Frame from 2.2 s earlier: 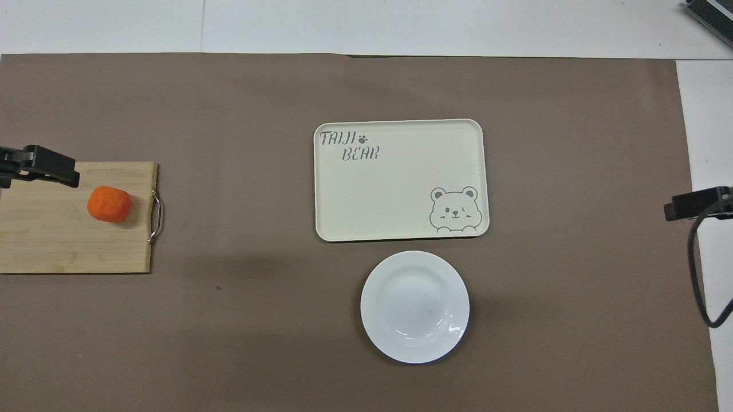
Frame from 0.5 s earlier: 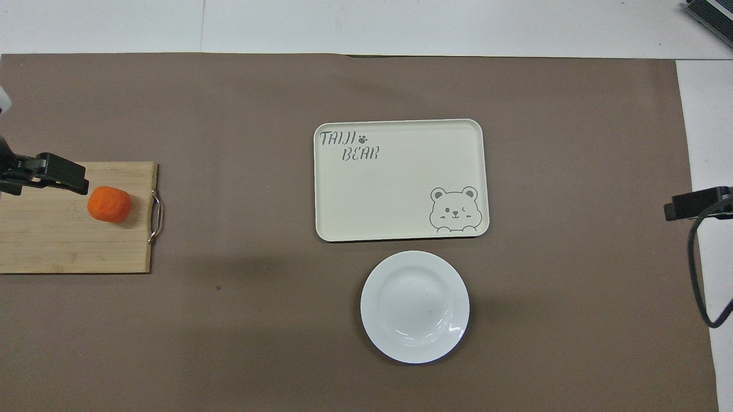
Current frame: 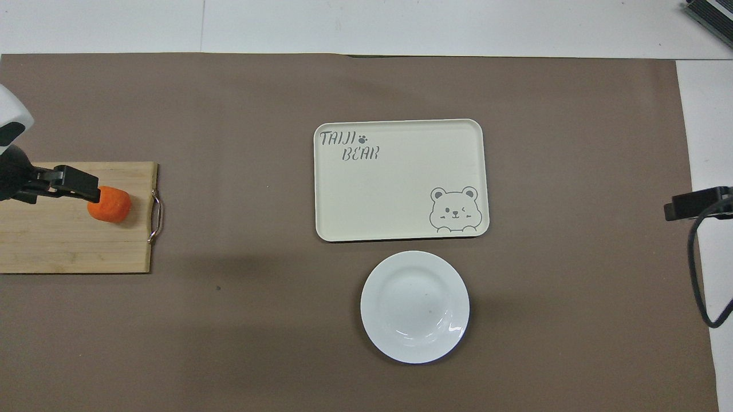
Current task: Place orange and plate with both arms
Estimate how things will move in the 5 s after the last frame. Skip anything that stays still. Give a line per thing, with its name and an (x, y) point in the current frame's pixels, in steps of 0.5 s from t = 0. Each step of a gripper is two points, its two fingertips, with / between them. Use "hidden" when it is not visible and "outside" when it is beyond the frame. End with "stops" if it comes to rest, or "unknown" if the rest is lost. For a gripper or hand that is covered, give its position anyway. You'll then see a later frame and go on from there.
orange: (110, 205) (110, 205) (110, 205) (110, 205) (110, 205) (105, 204) (94, 198) (78, 186) (75, 187) (124, 204) (214, 232)
robot's left gripper: (91, 194)/(31, 196) (78, 193)/(20, 195) (81, 193)/(28, 194) (97, 191)/(50, 190) (117, 197)/(73, 196) (124, 202)/(91, 202) (117, 199)/(87, 198) (102, 183)/(68, 184) (100, 182)/(58, 184) (154, 203)/(110, 201) (260, 238)/(218, 231)

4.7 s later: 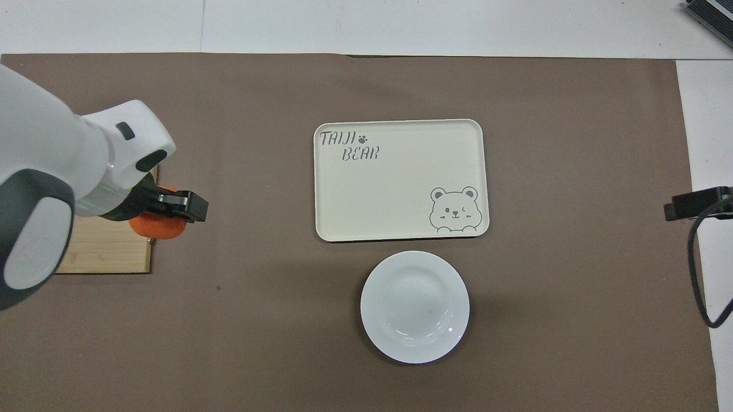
orange: (158, 213) (249, 245) hidden hidden hidden (410, 307) stops
robot's left gripper: (192, 215)/(149, 210) (307, 252)/(267, 244) (401, 285)/(366, 282) (431, 299)/(399, 298) (434, 300)/(393, 301) (400, 256)/(354, 260) (278, 179)/(226, 181) (168, 160)/(113, 162) (123, 183)/(62, 182) (100, 190)/(39, 189) (100, 187)/(37, 185)
robot's right gripper: outside/(672, 212) outside/(672, 212) outside/(672, 212) outside/(672, 212) outside/(672, 212) outside/(671, 212) outside/(671, 212) outside/(671, 213) (639, 218)/(594, 219) (555, 238)/(527, 232) (515, 265)/(494, 260)

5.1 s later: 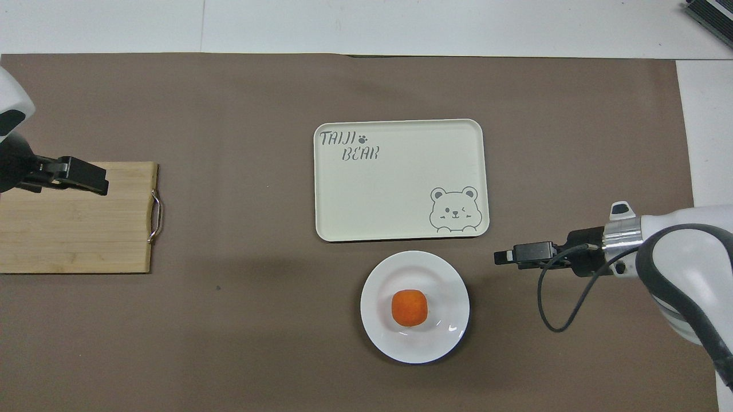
orange: (410, 307) (410, 307) (410, 307) (410, 307) (406, 308) (402, 304) (413, 280) (414, 234) (403, 173) (385, 165) (395, 178)
white round plate: (415, 307) (415, 307) (415, 307) (415, 307) (412, 307) (409, 302) (421, 278) (422, 234) (411, 178) (392, 170) (402, 181)
robot's right gripper: (510, 270)/(490, 266) (494, 288)/(476, 284) (476, 304)/(459, 300) (472, 314)/(455, 310) (461, 314)/(455, 312) (456, 310)/(455, 310) (471, 286)/(470, 286) (476, 243)/(475, 242) (453, 183)/(453, 183) (435, 183)/(434, 183) (446, 197)/(445, 196)

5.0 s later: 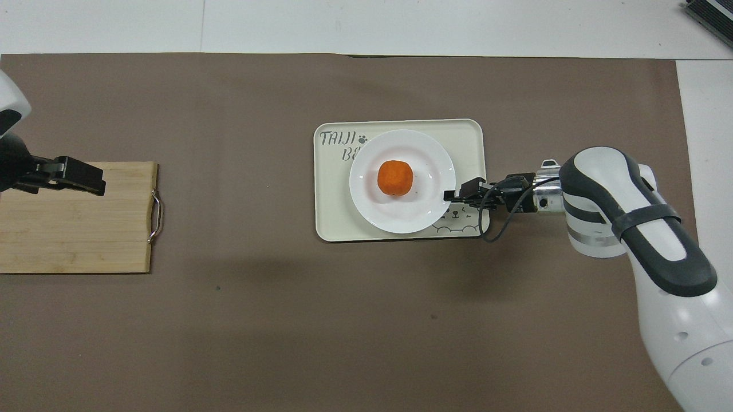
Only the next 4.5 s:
orange: (395, 177) (405, 182) stops
robot's right gripper: (446, 196)/(445, 196) (467, 192)/(453, 185) (514, 183)/(487, 172) (567, 191)/(526, 180) (632, 192)/(582, 184) (676, 189)/(615, 184) (678, 196)/(617, 192) (683, 196)/(622, 192) (696, 194)/(633, 190) (714, 204)/(649, 202)

